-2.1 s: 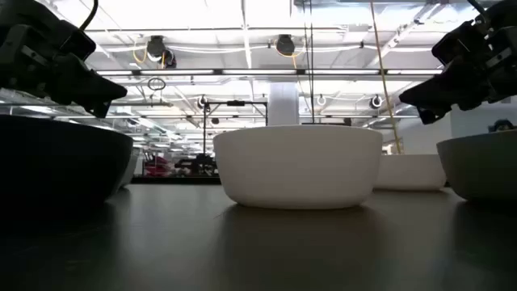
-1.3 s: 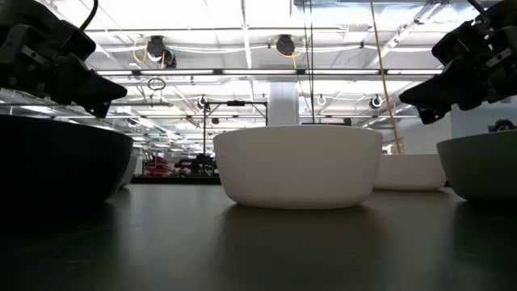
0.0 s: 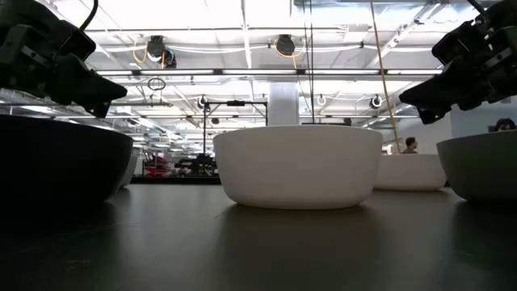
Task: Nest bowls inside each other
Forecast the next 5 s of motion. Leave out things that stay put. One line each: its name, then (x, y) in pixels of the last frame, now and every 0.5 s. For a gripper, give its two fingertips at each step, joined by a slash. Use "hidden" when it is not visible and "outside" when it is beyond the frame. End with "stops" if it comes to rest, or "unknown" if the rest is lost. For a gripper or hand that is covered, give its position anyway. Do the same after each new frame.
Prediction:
left gripper: (127, 91)/(104, 117) (127, 91)/(104, 117) (127, 91)/(104, 117) (127, 90)/(105, 116) (129, 78)/(107, 109) (131, 43)/(113, 87) (124, 28)/(114, 78) (122, 27)/(114, 79) (123, 34)/(114, 83) (123, 43)/(113, 88) (123, 47)/(113, 90)
right gripper: (399, 97)/(425, 124) (399, 97)/(425, 124) (399, 97)/(425, 124) (399, 97)/(425, 123) (398, 93)/(423, 120) (395, 72)/(419, 109) (394, 55)/(414, 93) (392, 51)/(414, 91) (388, 61)/(408, 90) (383, 79)/(398, 88) (377, 95)/(385, 97)

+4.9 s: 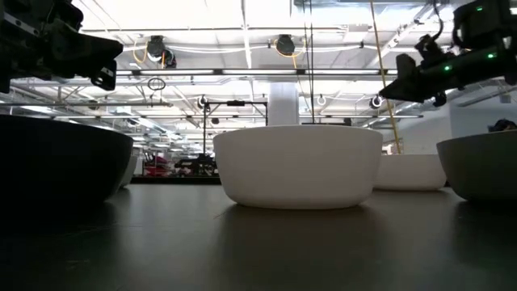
left gripper: (123, 47)/(113, 90) (123, 49)/(113, 90) (123, 53)/(113, 92) (123, 53)/(113, 93) (122, 57)/(112, 95) (122, 57)/(112, 95) (122, 57)/(112, 95) (122, 57)/(112, 95) stops
right gripper: (379, 93)/(388, 95) (370, 102)/(374, 107) (374, 112)/(382, 116) (388, 126)/(396, 130) (396, 141)/(407, 145) (402, 142)/(413, 147) (405, 153)/(416, 158) (407, 166)/(420, 171) stops

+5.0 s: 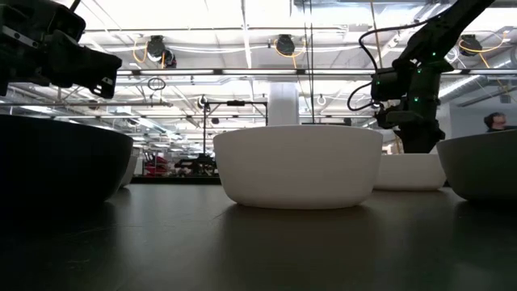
white bowl: (406, 172) (404, 172) (402, 172) (396, 162) (371, 131) (355, 92) (333, 27) (346, 32) (333, 40) (319, 48) (306, 56)
right gripper: (409, 164)/(417, 170) (408, 164)/(414, 168) (407, 164)/(411, 166) (401, 155)/(405, 157) (381, 124)/(385, 126) (370, 86)/(374, 87) (343, 27)/(347, 29) (355, 38)/(358, 40) (343, 47)/(345, 48) (331, 55)/(333, 57) (318, 64)/(321, 65)

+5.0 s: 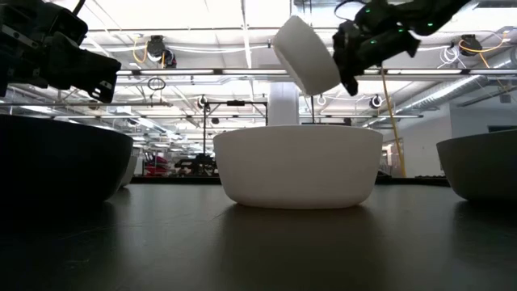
white bowl: (306, 56) (287, 83) (280, 95) (275, 103) (273, 110) (272, 116) (271, 125) hidden hidden hidden hidden
right gripper: (318, 64)/(321, 65) (301, 88)/(304, 90) (295, 97)/(297, 99) (290, 102)/(293, 104) (288, 108)/(291, 109) (287, 113)/(290, 114) (287, 124)/(290, 126) (289, 130)/(293, 132) (292, 136)/(295, 138) (293, 140)/(296, 141) (293, 143)/(296, 144)

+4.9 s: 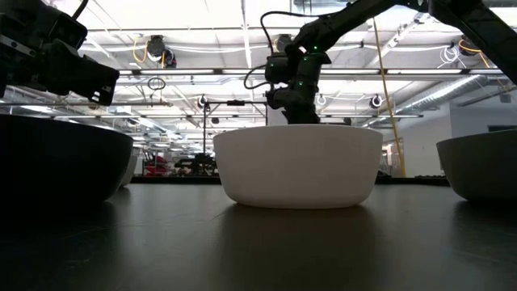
right gripper: (293, 140)/(296, 141) (292, 154)/(295, 156) (291, 154)/(294, 156) (287, 154)/(290, 155) (287, 154)/(290, 155) (283, 152)/(287, 153) (281, 151)/(284, 152) stops

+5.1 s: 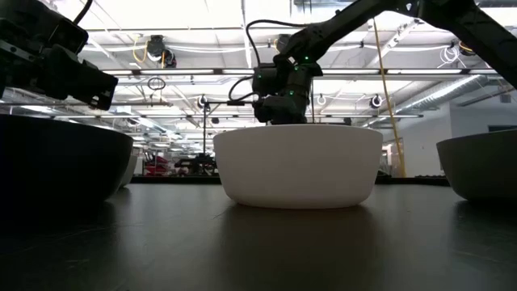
left gripper: (118, 80)/(107, 110) (118, 80)/(107, 110) (118, 80)/(107, 110) (118, 79)/(108, 109) (119, 77)/(108, 108) (123, 73)/(110, 105) (124, 74)/(109, 106) (124, 74)/(109, 107) (124, 74)/(109, 107) (129, 73)/(109, 105) (143, 78)/(103, 104)
right gripper: (279, 151)/(283, 153) (275, 150)/(284, 155) (271, 148)/(284, 156) (276, 117)/(288, 125) (291, 65)/(299, 73) (349, 61)/(364, 64) (358, 68)/(372, 71) (372, 77)/(388, 82) (377, 90)/(394, 95) (377, 93)/(394, 98) (378, 95)/(395, 100)

